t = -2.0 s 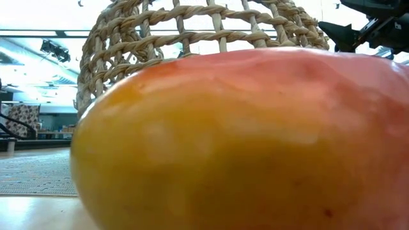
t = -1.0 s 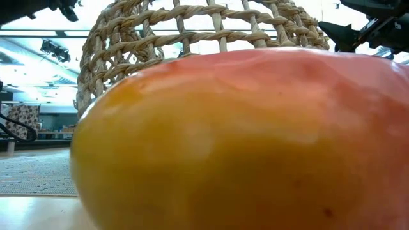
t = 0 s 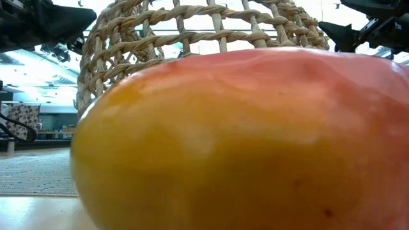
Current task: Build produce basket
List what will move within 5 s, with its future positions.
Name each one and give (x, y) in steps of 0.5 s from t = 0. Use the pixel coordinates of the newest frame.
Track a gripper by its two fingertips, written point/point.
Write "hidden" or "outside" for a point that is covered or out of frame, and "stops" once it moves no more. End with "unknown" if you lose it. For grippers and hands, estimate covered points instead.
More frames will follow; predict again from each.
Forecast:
robot's right gripper: (337, 1)/(317, 25) (315, 2)/(312, 18) (316, 22)/(326, 30) (308, 46)/(318, 53) (320, 78)/(329, 82) (338, 101)/(336, 102) (357, 116)/(333, 116) (361, 129)/(330, 128) (363, 138)/(336, 137) (333, 106)/(319, 102) (286, 51)/(290, 48)

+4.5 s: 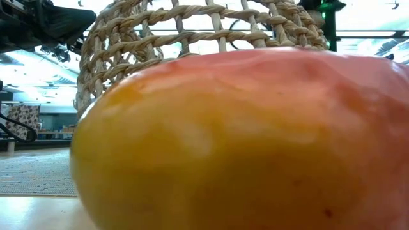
robot's right gripper: (333, 106)/(319, 102) (286, 51)/(290, 48) outside outside outside outside outside outside outside (218, 6)/(220, 28) (201, 28)/(198, 55)

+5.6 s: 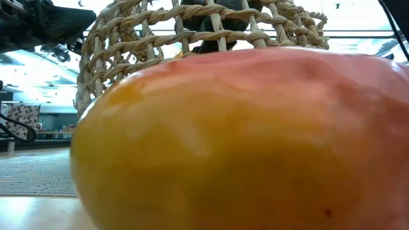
robot's right gripper: (194, 74)/(186, 87) (199, 49)/(193, 63) (219, 28)/(219, 36) (246, 83)/(252, 85) (251, 121)/(257, 124) (256, 141)/(262, 141) (267, 140)/(270, 140) (258, 84)/(265, 86) outside/(248, 9) outside outside

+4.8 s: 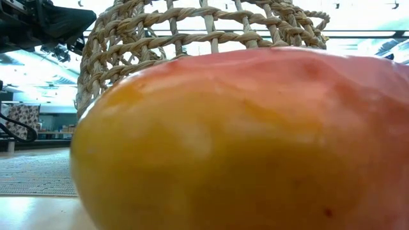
orange bell pepper: hidden hidden (222, 2) (220, 1) (218, 0) (208, 5) (200, 22) (197, 45) (195, 58) hidden hidden
robot's right gripper: outside outside (230, 16)/outside (224, 13)/outside outside outside/(200, 12) (193, 2)/(194, 34) (198, 36)/(188, 66) (209, 70)/(183, 88) (209, 80)/(182, 100) (207, 45)/(193, 58)

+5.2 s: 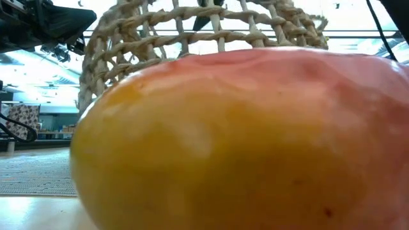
red and yellow mango: (248, 146) (248, 146) (248, 146) (248, 146) (248, 146) (248, 146) (249, 148) (250, 140) (245, 98) hidden hidden
robot's right gripper: (199, 20)/(195, 31) outside outside outside outside/(342, 29) outside/(315, 94) outside/(308, 138) outside/(298, 154) (387, 182)/(306, 149) outside outside

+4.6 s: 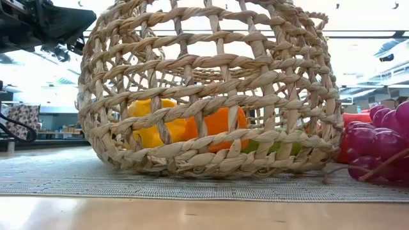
red and yellow mango: hidden hidden hidden hidden hidden hidden hidden hidden (181, 49) (181, 69) (181, 102)
robot's right gripper: outside outside outside outside outside outside outside outside (201, 35)/(199, 27) (203, 73)/(195, 65) (213, 72)/(203, 64)

